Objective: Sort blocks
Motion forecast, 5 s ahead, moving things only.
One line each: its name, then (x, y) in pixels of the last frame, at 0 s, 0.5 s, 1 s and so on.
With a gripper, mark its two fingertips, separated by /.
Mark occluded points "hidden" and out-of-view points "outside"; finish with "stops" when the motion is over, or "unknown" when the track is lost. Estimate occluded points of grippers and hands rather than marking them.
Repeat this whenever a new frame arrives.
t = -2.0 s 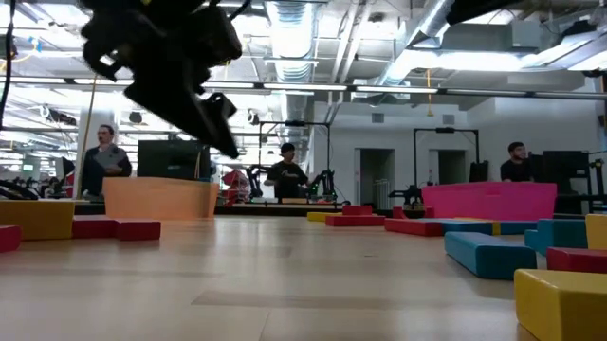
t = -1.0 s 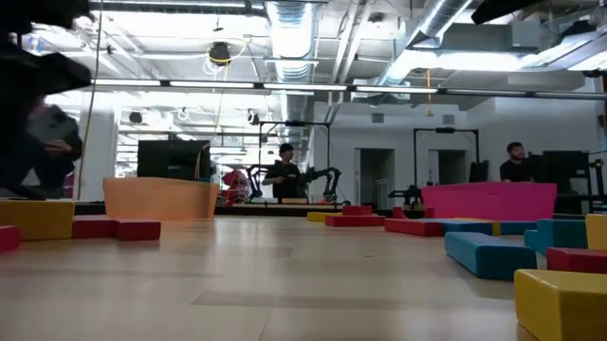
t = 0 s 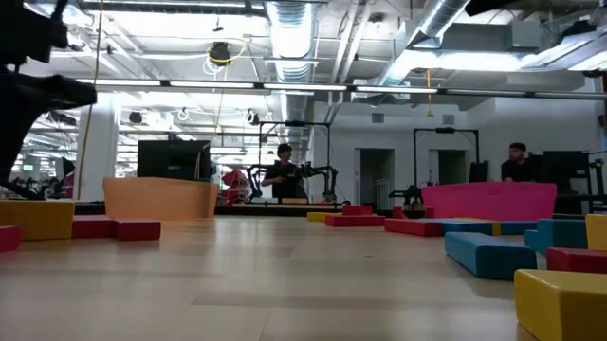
blue block: hidden (0, 219) (4, 218) (48, 171) hidden hidden hidden hidden hidden hidden hidden
yellow block: (28, 220) (54, 220) (62, 220) (72, 220) stops
red block: (116, 228) (155, 227) (163, 227) stops
robot's left gripper: outside outside outside (20, 209)/outside (207, 34)/(192, 23) outside outside outside outside outside outside
robot's right gripper: outside/(466, 10) outside/(470, 8) outside/(471, 7) outside outside/(364, 0) outside outside outside outside outside outside

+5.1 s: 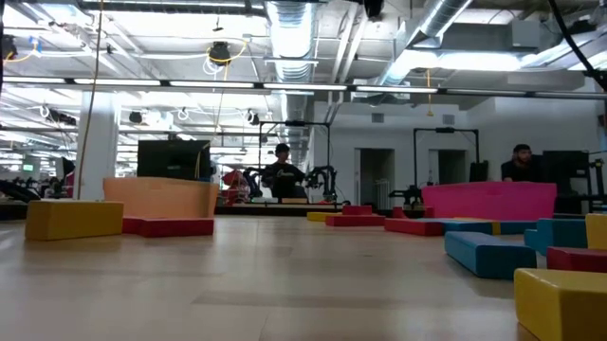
blue block: hidden hidden hidden hidden hidden (218, 22) (206, 92) (204, 125) (197, 159) (185, 171) hidden
robot's left gripper: outside outside outside outside outside (224, 11)/(228, 7) (206, 84)/(214, 82) (207, 115)/(215, 114) (195, 148)/(205, 148) (169, 165)/(179, 165) (171, 167)/(181, 167)
robot's right gripper: outside outside outside outside (344, 16)/(350, 32) (438, 26)/(437, 38) (463, 13)/(458, 27) (463, 26)/(458, 38) (466, 36)/(461, 48) (472, 30)/(465, 44) (462, 36)/(458, 48)

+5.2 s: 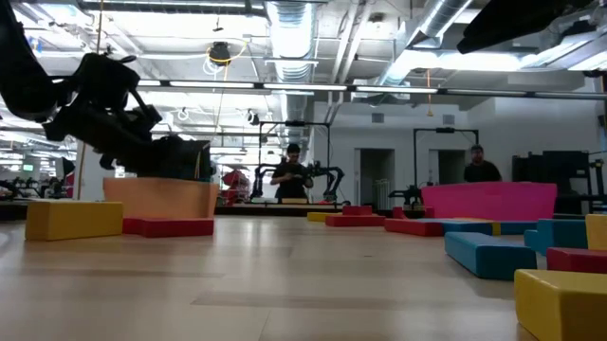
red arch block: (414, 215) (414, 215) (414, 215) (414, 215) (414, 215) (414, 215) (414, 215) (423, 193) (434, 166) (467, 130) (590, 58)
robot's left gripper: (171, 174)/(180, 174) (171, 179)/(184, 179) (183, 153)/(196, 148) (201, 96)/(207, 84) (207, 68)/(198, 49) (206, 103)/(186, 86) (237, 130)/(218, 124) (242, 130)/(224, 124) stops
robot's right gripper: (462, 36)/(458, 48) (463, 34)/(458, 47) (483, 25)/(471, 40) (475, 77)/(463, 88) (395, 145)/(393, 140) (415, 179)/(417, 174) (392, 179)/(396, 177) (396, 230)/(400, 224) (391, 204)/(393, 203) (433, 119)/(432, 126) (590, 56)/(568, 76)

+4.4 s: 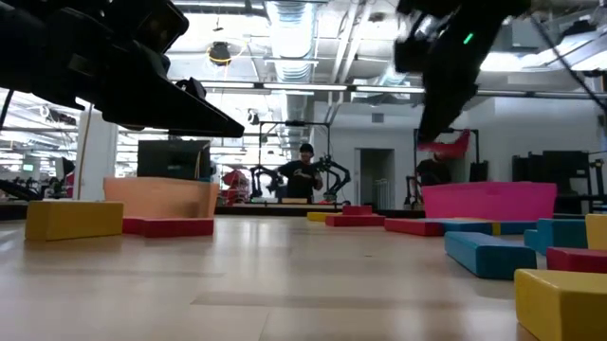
red arch block: (443, 144) (565, 72) hidden hidden hidden hidden hidden hidden hidden hidden hidden
robot's left gripper: (245, 132)/(229, 126) (244, 133)/(229, 126) (244, 133)/(229, 125) (244, 133)/(229, 125) (244, 133)/(229, 125) (241, 138)/(223, 129) (232, 125)/(212, 112) (193, 100)/(165, 83) (134, 169)/(112, 156) (78, 177)/(65, 166) (74, 217)/(63, 216)
robot's right gripper: (419, 142)/(419, 146) (542, 60)/(527, 78) outside outside outside outside outside outside outside outside/(586, 77) outside/(568, 78)

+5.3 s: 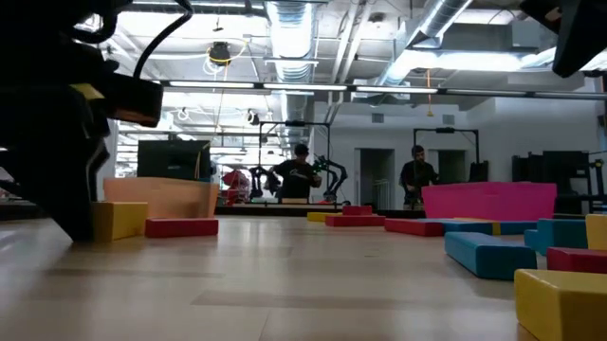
yellow block: (112, 221) (184, 223) (230, 224) (246, 222) (251, 221) (249, 221) (249, 222) (249, 222) (254, 222) (258, 220) (282, 145)
red block: (180, 227) (235, 228) (251, 228) (268, 228) (276, 228) (276, 228) (276, 228) (276, 228) (285, 228) (290, 227) (290, 227)
robot's left gripper: (92, 238)/(86, 245) (153, 227)/(151, 229) (212, 210)/(213, 205) (239, 205)/(242, 204) (255, 204)/(259, 203) (251, 171)/(227, 180) (251, 187)/(223, 197) (271, 167)/(243, 173) (269, 219)/(237, 227) (261, 218)/(242, 220) (282, 153)/(268, 153)
robot's right gripper: outside/(559, 74) outside/(555, 72) outside/(547, 61) (605, 19)/(535, 54) (543, 33)/(494, 63) outside/(483, 43) outside/(414, 30) outside/(386, 30) (415, 17)/(392, 51) (418, 16)/(394, 49) (375, 89)/(371, 101)

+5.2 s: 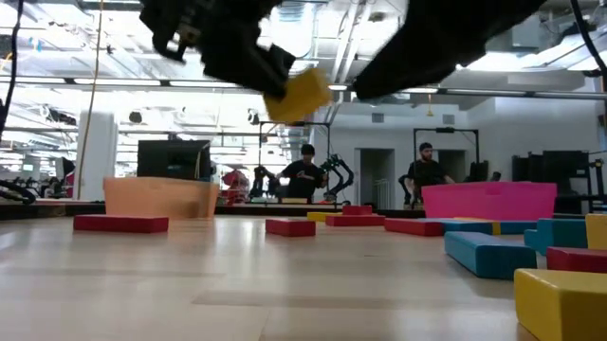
yellow block: (298, 96) (314, 58) (318, 51) (350, 50) (438, 98) (485, 130) (496, 144) (499, 160) (505, 175) (509, 187) hidden
red block: (120, 224) (120, 224) (120, 224) (120, 224) (120, 224) (120, 224) (120, 224) (123, 224) (138, 224) (149, 225) (152, 225)
robot's left gripper: (299, 98)/(287, 94) (315, 58)/(304, 53) (318, 53)/(309, 48) (302, 68)/(286, 61) (219, 104)/(197, 95) (172, 165)/(141, 159) (121, 192)/(81, 189) (102, 204)/(63, 207) (111, 227)/(77, 237) (121, 227)/(100, 233) (128, 218)/(98, 224)
robot's right gripper: (355, 86)/(360, 94) (323, 52)/(336, 62) (317, 38)/(327, 46) (342, 37)/(348, 43) (434, 88)/(437, 89) (482, 127)/(485, 125) (490, 140)/(493, 138) (491, 157)/(493, 153) (513, 183)/(515, 179) (501, 187)/(503, 183) (508, 186)/(509, 181)

